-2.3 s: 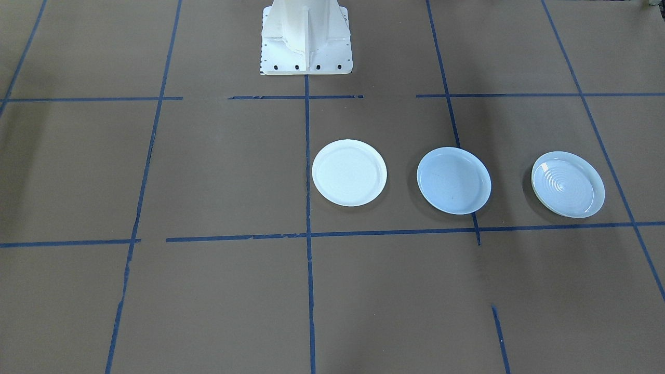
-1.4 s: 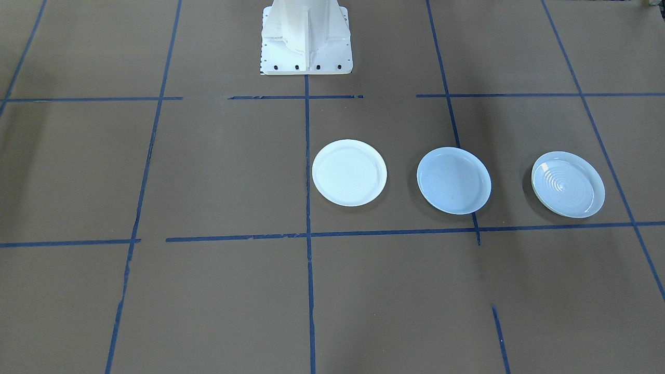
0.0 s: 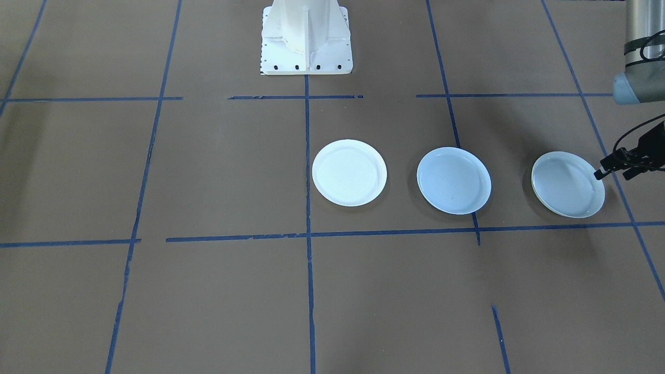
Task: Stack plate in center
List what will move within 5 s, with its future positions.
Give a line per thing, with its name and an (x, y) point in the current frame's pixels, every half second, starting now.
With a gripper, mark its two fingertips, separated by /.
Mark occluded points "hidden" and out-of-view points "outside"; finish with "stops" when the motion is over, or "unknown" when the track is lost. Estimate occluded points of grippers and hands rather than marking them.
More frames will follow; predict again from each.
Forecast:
light blue plate: (567, 185) (567, 185) (566, 186) (562, 187) (551, 189) (540, 191) (519, 190) (492, 186) (464, 182) (454, 181) (454, 181)
black robot gripper: (596, 175)/(601, 178) (595, 178)/(599, 181) (593, 181)/(597, 185) (589, 184)/(592, 187) (578, 182)/(582, 186) (568, 181)/(572, 185) (545, 176)/(549, 180) (514, 168)/(518, 172) (483, 160)/(488, 164) (445, 158)/(449, 162) (402, 159)/(405, 163)

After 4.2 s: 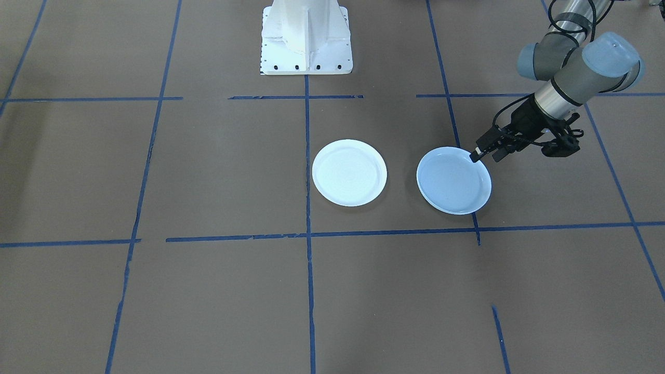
white plate: (349, 172) (349, 172) (349, 172) (349, 172) (349, 172) (349, 172) (351, 161) (352, 148) (392, 153) (433, 159) (461, 167)
black robot gripper: (472, 157)/(476, 161) (429, 158)/(432, 162) (385, 160)/(388, 164) (374, 157)/(377, 161) (368, 154)/(371, 158) (369, 155)/(372, 159) (377, 147)/(381, 151) (387, 137)/(390, 142) (427, 144)/(430, 148) (467, 151)/(470, 155) (495, 156)/(499, 161)

